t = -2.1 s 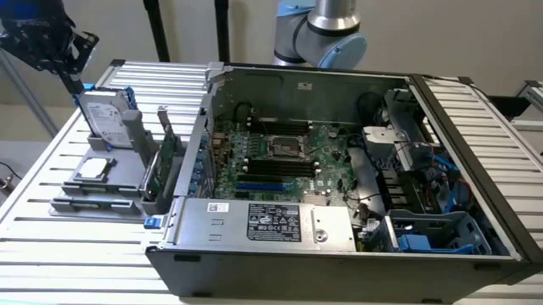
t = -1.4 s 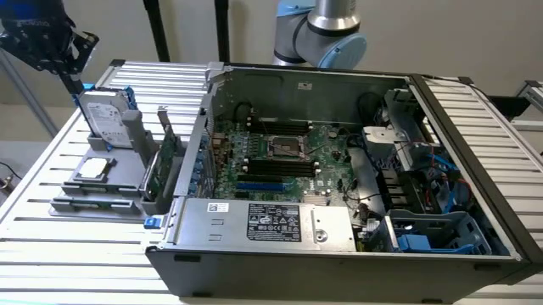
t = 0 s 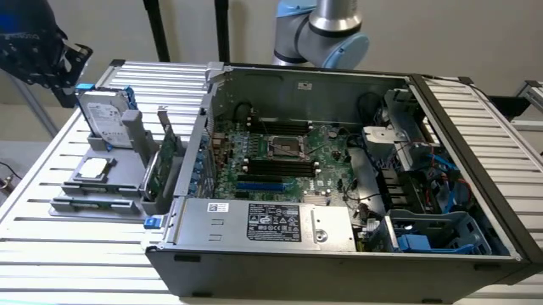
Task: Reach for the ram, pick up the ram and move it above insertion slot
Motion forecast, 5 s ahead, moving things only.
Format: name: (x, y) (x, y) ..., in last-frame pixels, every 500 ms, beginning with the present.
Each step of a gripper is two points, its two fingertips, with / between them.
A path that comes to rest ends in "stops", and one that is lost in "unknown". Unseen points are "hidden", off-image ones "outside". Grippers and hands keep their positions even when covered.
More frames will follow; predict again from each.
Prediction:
gripper: (73, 102)/(72, 102) (70, 112)/(69, 112) (67, 122)/(67, 122) (65, 132)/(65, 132) (64, 133)/(64, 133) stops

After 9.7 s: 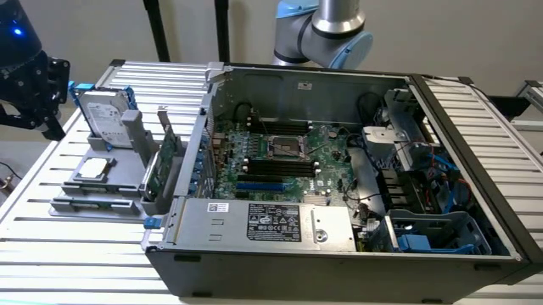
gripper: (58, 138)/(57, 138) (61, 135)/(54, 141) (66, 135)/(53, 148) (69, 139)/(57, 152) (72, 144)/(60, 157) (74, 148)/(63, 161) (77, 152)/(66, 166) (79, 156)/(69, 170) (81, 160)/(71, 173) (83, 164)/(74, 177) (85, 168)/(76, 181)

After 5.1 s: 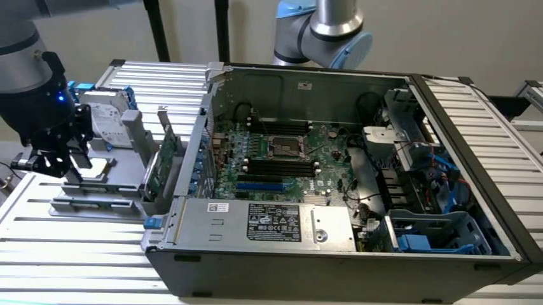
gripper: (86, 168)/(77, 181) (88, 172)/(79, 185) (90, 175)/(81, 188) (92, 179)/(83, 192) (93, 182)/(85, 195) (95, 185)/(87, 198) (96, 188)/(88, 201) (95, 190)/(88, 203) (95, 192)/(88, 205) (96, 194)/(89, 207) (97, 196)/(90, 209)

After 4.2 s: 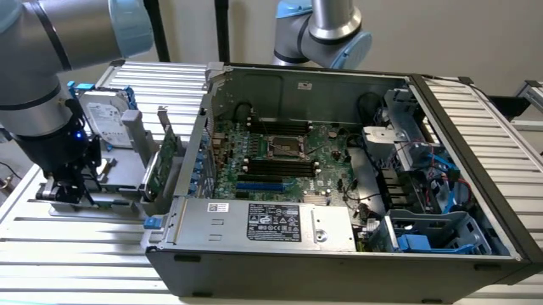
gripper: (95, 193)/(88, 206) (96, 195)/(89, 208) (97, 197)/(91, 210) (98, 198)/(92, 211) (99, 199)/(93, 212) (99, 200)/(93, 213) (100, 200)/(93, 213) (100, 200)/(94, 212) (99, 204)/(97, 208) stops

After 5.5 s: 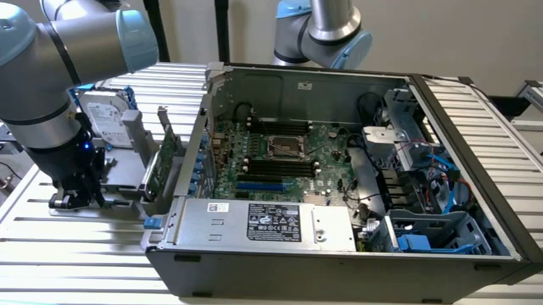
green RAM stick: (93, 204) (93, 204) (93, 204) (93, 204) (92, 203) (91, 202) (90, 200) (88, 198) (85, 193) (82, 187) (79, 180)
gripper: (98, 205)/(97, 207) (98, 205)/(97, 207) (98, 206)/(97, 207) (98, 206)/(97, 207) (98, 205)/(97, 207) (97, 204)/(96, 206) (96, 203)/(95, 204) (95, 200)/(94, 202) (92, 197)/(91, 198) (88, 190)/(87, 192) (83, 182)/(83, 183)

